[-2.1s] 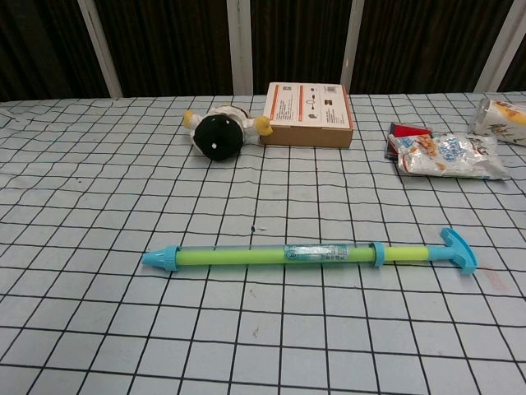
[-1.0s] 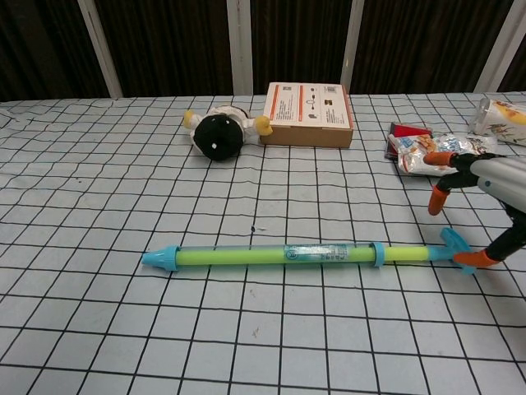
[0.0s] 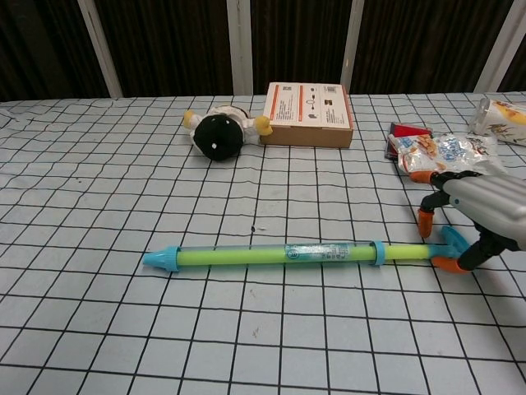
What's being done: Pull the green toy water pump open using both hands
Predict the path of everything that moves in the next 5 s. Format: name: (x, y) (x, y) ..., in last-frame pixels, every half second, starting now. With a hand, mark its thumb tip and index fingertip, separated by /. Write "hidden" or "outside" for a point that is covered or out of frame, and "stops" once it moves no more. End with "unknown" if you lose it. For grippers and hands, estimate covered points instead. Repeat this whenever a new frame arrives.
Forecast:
green and blue toy water pump: (311, 253) (311, 252) (310, 252) (320, 245) (336, 233) (337, 230) (331, 232) stops
left robot hand: outside outside outside outside outside outside (55, 251)/(90, 171) (111, 260)/(133, 204) (154, 267)/(164, 228) (192, 269)/(198, 235) (194, 263)/(197, 240)
right robot hand: (432, 261)/(425, 236) (440, 258)/(433, 238) (442, 257)/(439, 240) (453, 246)/(451, 230) (470, 227)/(468, 213) (471, 223)/(469, 209) stops

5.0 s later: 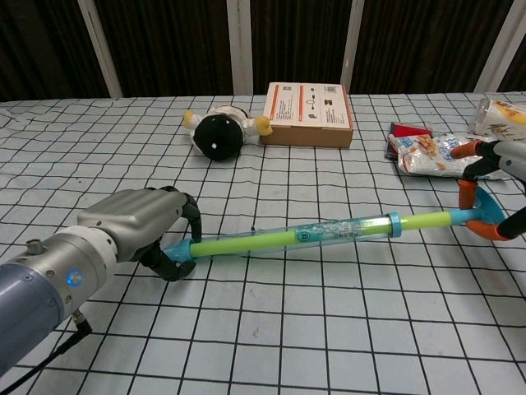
green and blue toy water pump: (332, 231) (328, 225) (310, 215) (293, 210) (281, 198) (270, 195) (272, 193) (275, 193) (281, 212) (286, 230) (286, 230)
left robot hand: (194, 263)/(197, 240) (182, 254)/(187, 230) (141, 235)/(147, 217) (98, 225)/(104, 204) (66, 210)/(71, 190) (42, 203)/(48, 184) (38, 205)/(44, 186) (41, 206)/(48, 187) (40, 221)/(56, 181) (25, 237)/(52, 169) (5, 238)/(35, 160)
right robot hand: (468, 223)/(465, 208) (467, 220)/(465, 206) (472, 216)/(472, 202) (482, 215)/(481, 201) (492, 209)/(491, 194) (499, 207)/(499, 193) (508, 203)/(508, 189) (512, 203)/(513, 188) (520, 208)/(520, 184) (524, 214)/(524, 180) outside

